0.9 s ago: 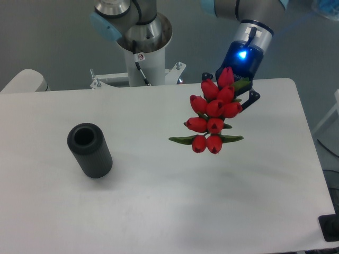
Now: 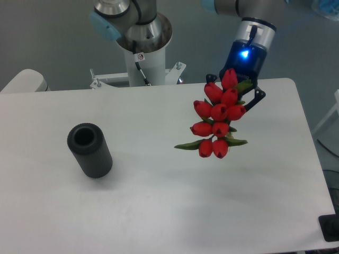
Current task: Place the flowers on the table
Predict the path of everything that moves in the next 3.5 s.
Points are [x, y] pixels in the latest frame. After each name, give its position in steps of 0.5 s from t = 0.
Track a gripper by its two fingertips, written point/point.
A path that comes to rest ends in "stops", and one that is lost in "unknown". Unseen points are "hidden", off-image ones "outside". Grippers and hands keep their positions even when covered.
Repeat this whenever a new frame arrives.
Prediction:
red tulip bouquet: [219, 117] [217, 124] [208, 140] [198, 157] [192, 167] [192, 177] [197, 185] [212, 202]
gripper: [228, 126]/[215, 122] [230, 124]/[218, 121] [221, 137]/[211, 133] [206, 158]/[199, 152] [198, 167]/[191, 161] [200, 173]/[193, 165] [212, 184]/[192, 165] [236, 169]/[211, 149]

